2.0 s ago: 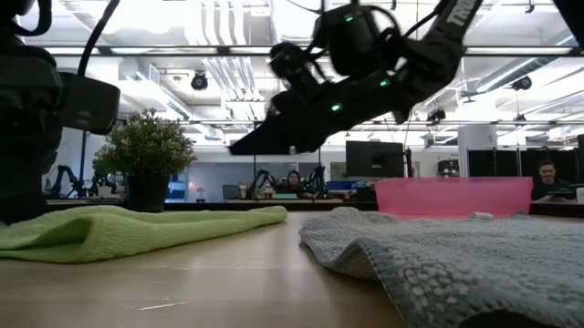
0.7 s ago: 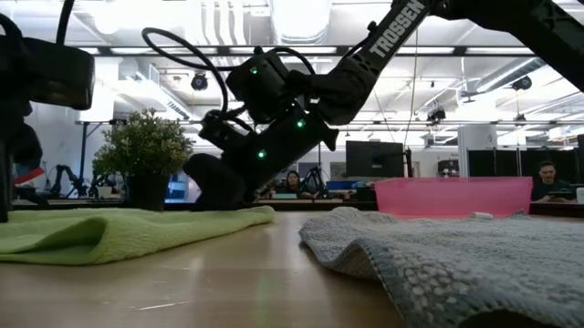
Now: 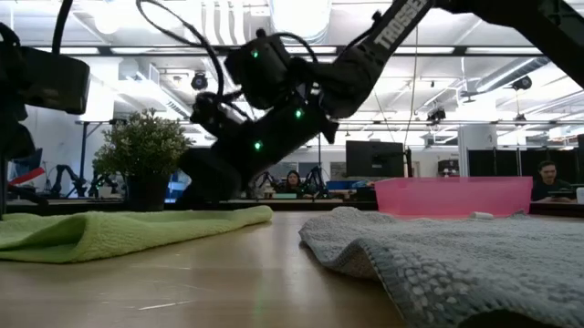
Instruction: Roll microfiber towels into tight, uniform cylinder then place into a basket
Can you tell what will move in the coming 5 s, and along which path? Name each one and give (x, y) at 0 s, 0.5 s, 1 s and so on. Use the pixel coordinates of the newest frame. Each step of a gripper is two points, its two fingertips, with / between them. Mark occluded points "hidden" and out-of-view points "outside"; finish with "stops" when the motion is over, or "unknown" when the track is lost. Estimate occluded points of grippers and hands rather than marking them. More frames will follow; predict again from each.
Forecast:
green microfiber towel: (108, 232) (109, 232) (106, 232) (106, 237) (109, 239) (121, 241) (136, 245) (151, 248) (160, 250) (164, 250) (166, 250)
robot's left gripper: outside (7, 226)/(7, 226) (20, 208)/(20, 208) outside (86, 150)/(86, 150) (185, 191)/(185, 191) (162, 217)/(162, 217) (177, 178)/(177, 178) (69, 138)/(69, 138) (1, 191)/outside (48, 231)/outside
robot's right gripper: (178, 201)/(178, 201) (201, 139)/(201, 139) (145, 152)/(145, 152) (157, 253)/(157, 253) (178, 277)/(178, 277) (204, 306)/(204, 306) (226, 326)/(226, 326) (240, 306)/(240, 306) (250, 266)/(250, 266) (262, 270)/(262, 270) (264, 272)/(264, 272)

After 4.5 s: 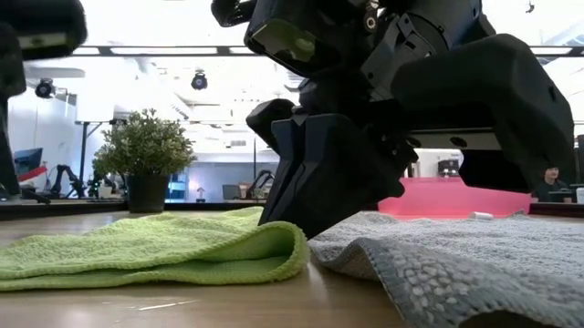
green microfiber towel: (164, 250) (166, 250) (167, 250) (168, 247) (168, 242) (167, 241) (162, 237) (175, 235) stops
robot's left gripper: (1, 191)/outside (48, 231)/outside (1, 295)/outside outside (23, 217)/(22, 218) (57, 215)/(56, 215) (89, 201)/(89, 201) (41, 259)/(41, 259) (53, 262)/(53, 262) stops
robot's right gripper: (262, 270)/(262, 270) (264, 272)/(264, 272) (269, 278)/(269, 278) (264, 270)/(264, 270) (250, 192)/(250, 192) (284, 133)/(284, 132) (315, 181)/(315, 180) (356, 154)/(356, 154) (362, 134)/(338, 124) (345, 222)/(331, 215) (270, 199)/(270, 199)

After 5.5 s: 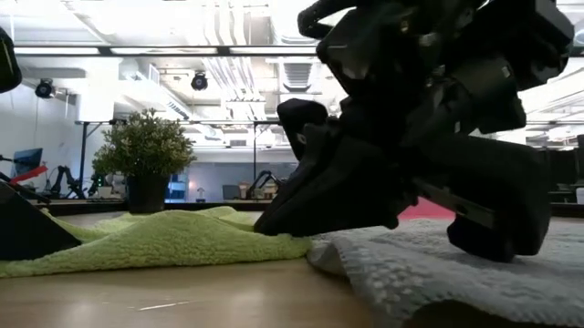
green microfiber towel: (162, 241) (148, 244) (140, 241) (132, 239) (130, 238) (132, 240) (136, 240) (134, 240) (134, 242) (139, 243) (144, 245)
robot's left gripper: (43, 272)/(43, 272) outside outside outside outside (8, 215)/outside (41, 205)/outside (80, 213)/(8, 271) (59, 214)/outside (15, 266)/outside (5, 282)/(5, 283)
robot's right gripper: (255, 249)/(255, 249) (271, 275)/(271, 275) (280, 283)/(280, 283) (284, 287)/(284, 287) (282, 283)/(282, 283) (286, 285)/(286, 285) (286, 285)/(286, 285) (284, 284)/(284, 284) (282, 282)/(282, 282) (281, 278)/(281, 278) (273, 235)/(273, 235)

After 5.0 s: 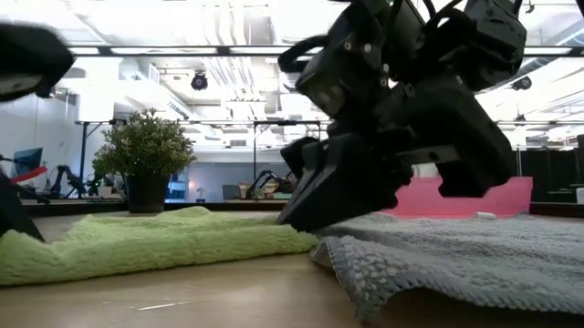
green microfiber towel: (144, 245) (144, 240) (153, 235) (154, 238) (165, 233) (167, 225) (159, 227) (164, 229) (169, 230) stops
robot's left gripper: (5, 282)/(5, 283) (15, 250)/(15, 250) (47, 224)/(47, 224) (45, 240)/(45, 240) (15, 265)/(15, 265) outside outside outside (70, 161)/outside (90, 201)/(48, 249) (71, 219)/(43, 249)
robot's right gripper: (273, 235)/(273, 235) (300, 163)/(282, 161) (316, 217)/(282, 203) (297, 235)/(279, 224) (281, 217)/(281, 217) (281, 211)/(281, 212) (282, 238)/(282, 239) (283, 239)/(283, 240) (282, 241)/(282, 241) (285, 244)/(285, 245) (287, 246)/(287, 246)

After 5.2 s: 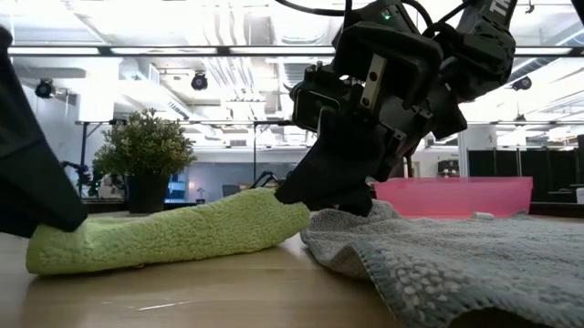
green microfiber towel: (170, 232) (170, 232) (170, 236) (157, 225) (144, 214) (137, 204) (128, 195) (109, 215) (146, 244) (137, 253) (123, 237)
robot's left gripper: (39, 253)/(35, 257) (18, 265)/(18, 265) (34, 259)/(34, 259) (23, 222)/(23, 222) (27, 182)/(27, 182) (31, 159)/(31, 159) (16, 139)/(16, 139) outside outside outside outside
robot's right gripper: (287, 246)/(287, 246) (282, 235)/(282, 236) (302, 241)/(299, 245) (328, 146)/(298, 141) (304, 224)/(279, 182) (303, 245)/(276, 203) (295, 253)/(278, 233) (276, 241)/(276, 241) (265, 202)/(265, 202) (262, 282)/(262, 282) (261, 278)/(261, 278)

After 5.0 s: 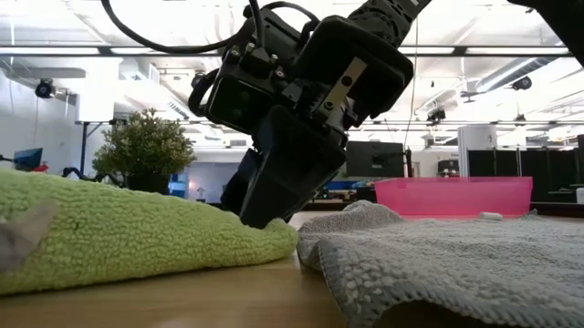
robot's left gripper: outside outside outside (4, 113)/outside (15, 112)/outside (27, 166)/outside outside outside outside outside outside
robot's right gripper: (261, 278)/(261, 278) (261, 277)/(261, 277) (259, 276)/(259, 276) (252, 275)/(252, 275) (252, 275)/(252, 275) (252, 275)/(252, 275) (238, 267)/(238, 267) (236, 234)/(233, 239) (251, 172)/(214, 190) (169, 206)/(133, 176) (144, 190)/(127, 177)

